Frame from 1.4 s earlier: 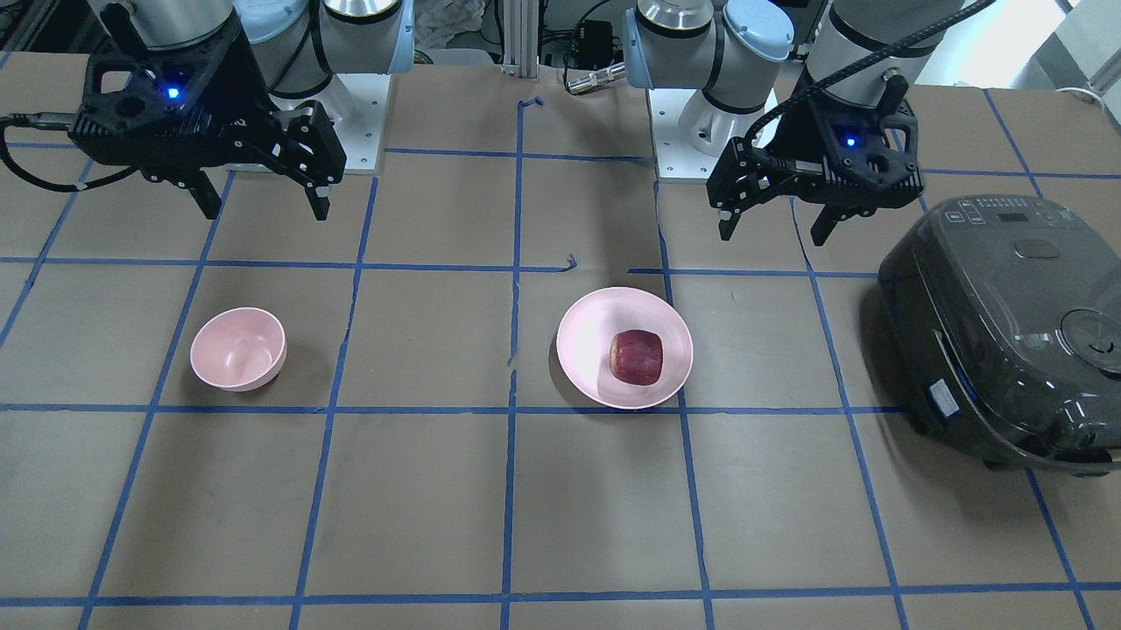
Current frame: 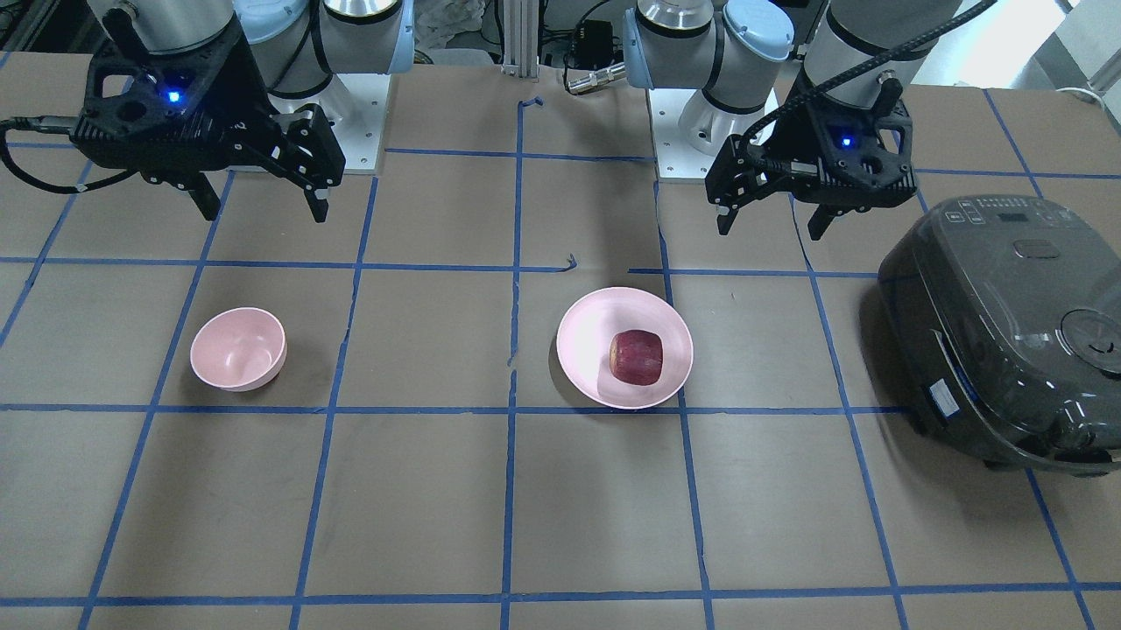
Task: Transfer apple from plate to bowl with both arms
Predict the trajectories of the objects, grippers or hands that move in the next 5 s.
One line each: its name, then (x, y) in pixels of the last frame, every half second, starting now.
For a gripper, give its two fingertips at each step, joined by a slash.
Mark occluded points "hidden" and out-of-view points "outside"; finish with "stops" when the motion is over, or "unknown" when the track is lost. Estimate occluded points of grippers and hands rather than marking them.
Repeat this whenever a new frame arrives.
dark red apple: (636, 357) (636, 357) (636, 357) (636, 357) (636, 357) (636, 357) (636, 357) (634, 356) (633, 356) (619, 354) (562, 351)
small pink bowl: (238, 348) (238, 348) (238, 348) (238, 348) (238, 348) (238, 348) (252, 349) (306, 350) (360, 351) (402, 352) (405, 351)
robot's left gripper: (807, 235)/(724, 231) (806, 236)/(724, 232) (795, 250)/(715, 246) (776, 275)/(702, 272) (758, 308)/(688, 305) (703, 340)/(638, 338) (667, 351)/(610, 349) (657, 358)/(605, 357) (657, 361)/(611, 360) (644, 353)/(593, 350) (579, 335)/(527, 335)
robot's right gripper: (319, 216)/(221, 214) (320, 215)/(222, 214) (319, 218)/(222, 216) (318, 222)/(221, 221) (243, 279)/(152, 282) (216, 345)/(144, 346) (232, 344)/(189, 345) (210, 351)/(206, 351) (270, 362)/(267, 361) (373, 346)/(370, 346) (386, 346)/(369, 344)

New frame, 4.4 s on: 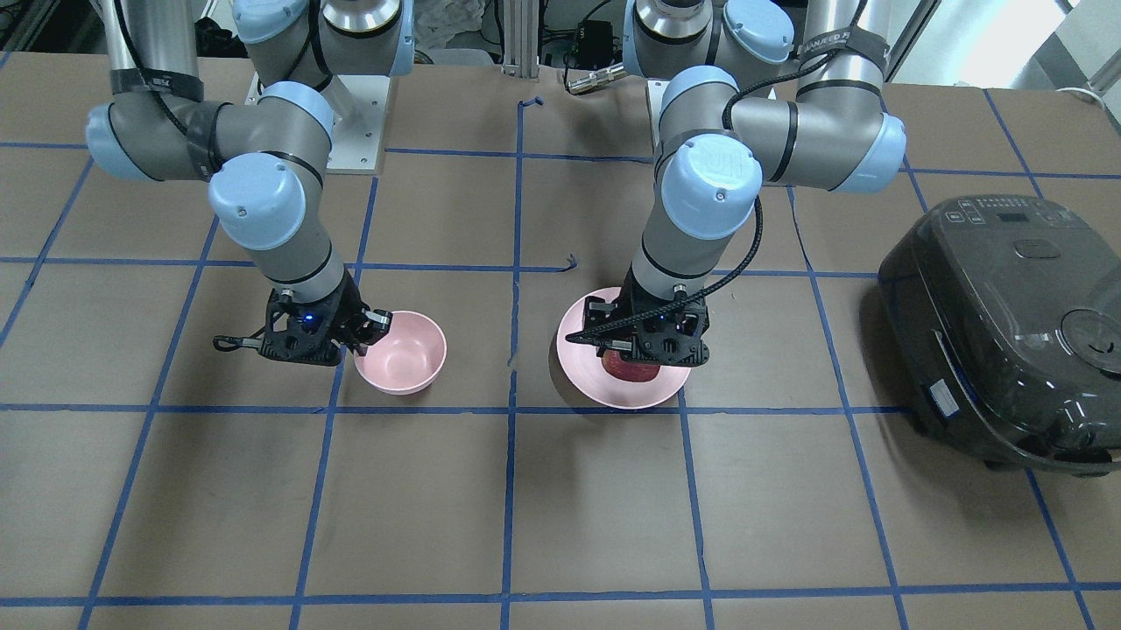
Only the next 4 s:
dark red apple: (632, 355) (575, 352) (518, 348) (461, 345) (442, 348) (423, 350) (413, 352) stops
robot's left gripper: (653, 356)/(603, 353) (594, 339)/(541, 340) (541, 330)/(489, 332) (485, 338)/(435, 345) (449, 345)/(401, 357) (440, 345)/(393, 359) (455, 345)/(392, 355) (577, 340)/(507, 336) (778, 286)/(696, 277)
robot's right gripper: (360, 349)/(357, 349) (383, 344)/(377, 344) (372, 344)/(317, 339) (328, 255)/(237, 244) (315, 232)/(217, 223) (311, 266)/(210, 259) stops

